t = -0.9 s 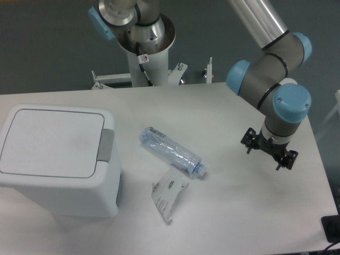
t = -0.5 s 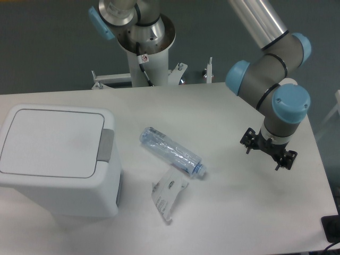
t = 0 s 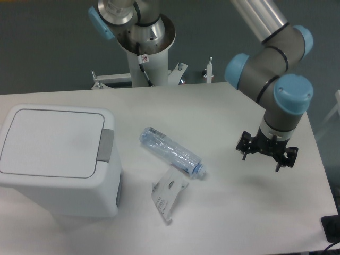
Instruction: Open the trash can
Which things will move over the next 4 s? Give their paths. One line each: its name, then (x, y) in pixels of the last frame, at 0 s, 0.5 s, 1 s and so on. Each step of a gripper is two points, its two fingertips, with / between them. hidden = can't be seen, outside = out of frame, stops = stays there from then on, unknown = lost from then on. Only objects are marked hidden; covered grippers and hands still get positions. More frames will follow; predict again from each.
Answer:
white trash can lid: (52, 143) (52, 143) (52, 143) (52, 143) (52, 143) (52, 143) (45, 141) (30, 136) (15, 131)
gripper: (277, 169)/(246, 159) (245, 172)/(211, 170) (209, 160)/(172, 155) (154, 153)/(115, 147) (147, 150)/(107, 144) (147, 153)/(109, 147) (147, 153)/(109, 148) (151, 157)/(112, 151) (226, 165)/(192, 165)

